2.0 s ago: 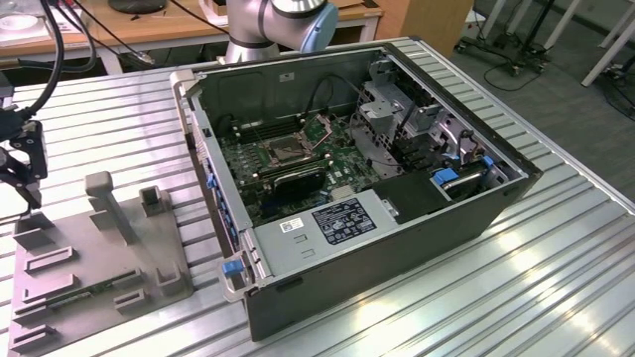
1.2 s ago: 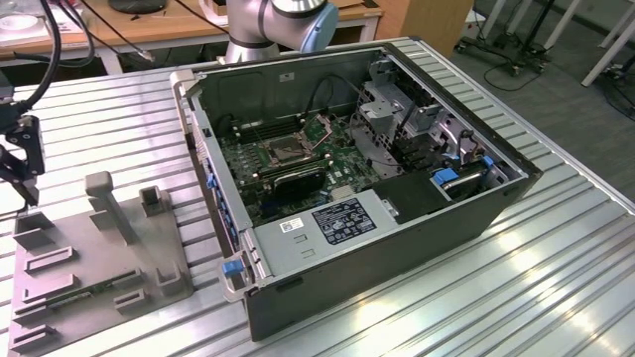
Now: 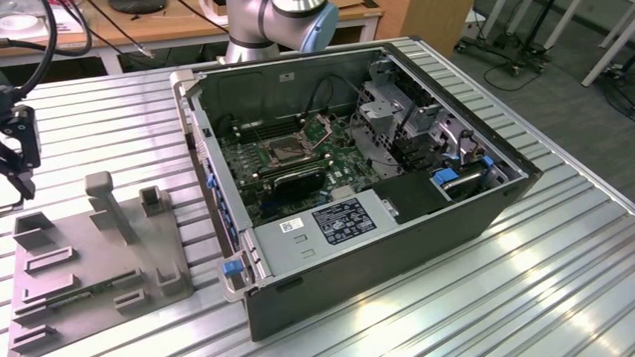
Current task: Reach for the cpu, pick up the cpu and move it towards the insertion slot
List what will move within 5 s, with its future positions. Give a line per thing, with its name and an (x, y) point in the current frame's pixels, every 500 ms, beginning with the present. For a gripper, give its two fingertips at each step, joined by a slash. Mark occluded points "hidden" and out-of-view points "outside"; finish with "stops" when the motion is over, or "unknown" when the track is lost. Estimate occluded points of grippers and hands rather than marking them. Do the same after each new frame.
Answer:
square silver CPU chip: (0, 197) (4, 196) (8, 195) (13, 193) (15, 192) (14, 190) (13, 188) (11, 184) (8, 181) (13, 180) (19, 179)
gripper: (31, 193)/outside (36, 192)/outside (42, 190)/outside (46, 189)/outside (50, 188)/(1, 199) (50, 186)/outside (48, 184)/outside (45, 180)/outside (42, 177)/outside (46, 176)/outside (53, 174)/(2, 186)

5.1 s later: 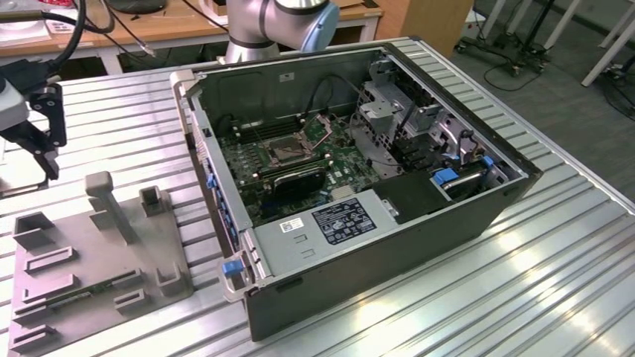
square silver CPU chip: (21, 178) (25, 177) (26, 175) (24, 172) (30, 170) (37, 168) (43, 165) (50, 163) (59, 161) (69, 159) (77, 157)
gripper: (54, 174)/(4, 185) (60, 173)/(10, 184) (60, 171)/(10, 182) (57, 168)/(6, 179) (59, 166)/(9, 177) (67, 165)/(17, 175) (75, 163)/(25, 173) (82, 161)/(34, 172) (91, 159)/(44, 170) (102, 157)/(56, 167) (108, 155)/(62, 165)

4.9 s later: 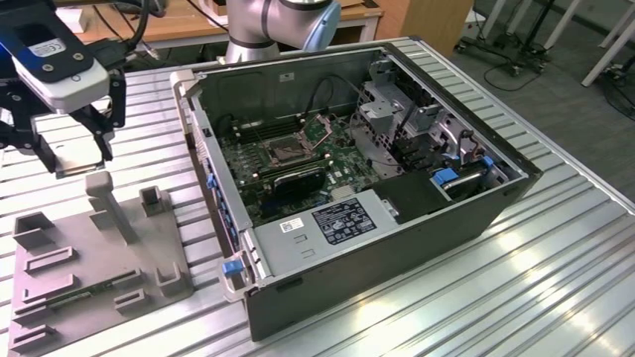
square silver CPU chip: (77, 158) (78, 156) (78, 154) (78, 153) (78, 152) (78, 151) (78, 150) (78, 149) (86, 147) (93, 146) (101, 144)
gripper: (108, 156)/(61, 166) (109, 155)/(63, 165) (109, 152)/(62, 162) (108, 151)/(62, 161) (108, 149)/(61, 159) (107, 148)/(60, 158) (107, 148)/(60, 158) (109, 148)/(62, 158) (114, 147)/(68, 156) (122, 145)/(76, 155) (129, 144)/(84, 153)

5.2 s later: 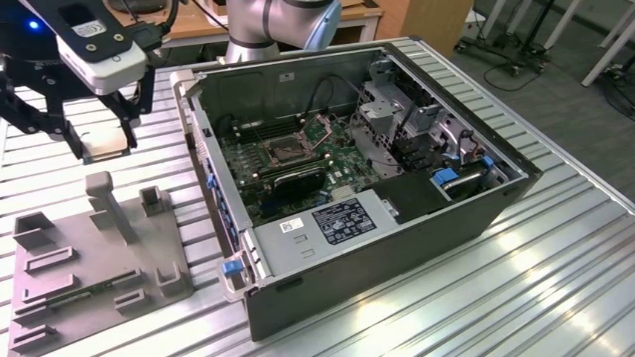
square silver CPU chip: (104, 144) (109, 142) (111, 141) (111, 141) (116, 139) (121, 138) (127, 137) (133, 135) (138, 134) (142, 133) (146, 132)
gripper: (132, 143)/(87, 152) (138, 142)/(94, 151) (138, 141)/(94, 150) (138, 140)/(94, 149) (143, 139)/(99, 148) (148, 138)/(105, 147) (153, 137)/(111, 146) (158, 136)/(116, 145) (162, 135)/(120, 144) (166, 134)/(125, 143) (170, 133)/(129, 142)

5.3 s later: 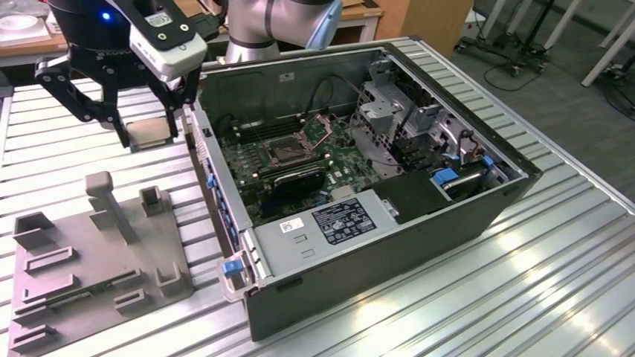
square silver CPU chip: (149, 132) (154, 131) (159, 130) (164, 129) (170, 128) (176, 127) (181, 125) (187, 124) (192, 123) (196, 122) (201, 122)
gripper: (173, 133)/(132, 141) (178, 132)/(137, 140) (183, 131)/(143, 139) (187, 130)/(148, 138) (193, 129)/(154, 137) (198, 128)/(159, 136) (203, 127)/(164, 135) (208, 126)/(170, 133) (212, 125)/(175, 132) (217, 124)/(180, 131) (221, 123)/(184, 130)

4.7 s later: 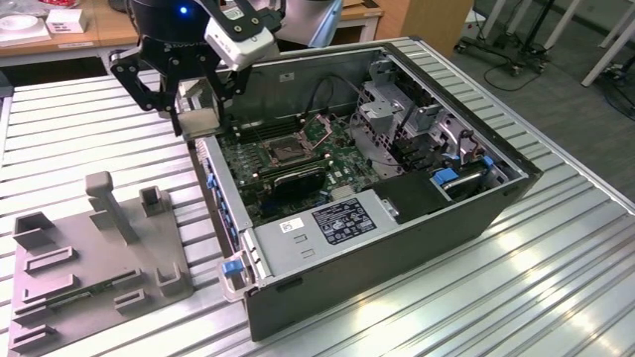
square silver CPU chip: (198, 122) (203, 121) (208, 120) (213, 119) (218, 118) (223, 117) (225, 117) (226, 117) (229, 116) (232, 115) (237, 115)
gripper: (219, 123)/(182, 131) (223, 122)/(186, 130) (228, 121)/(192, 129) (233, 120)/(197, 128) (238, 119)/(202, 127) (242, 118)/(207, 126) (244, 118)/(209, 125) (244, 118)/(210, 125) (246, 118)/(212, 125) (250, 117)/(216, 124) (254, 116)/(220, 123)

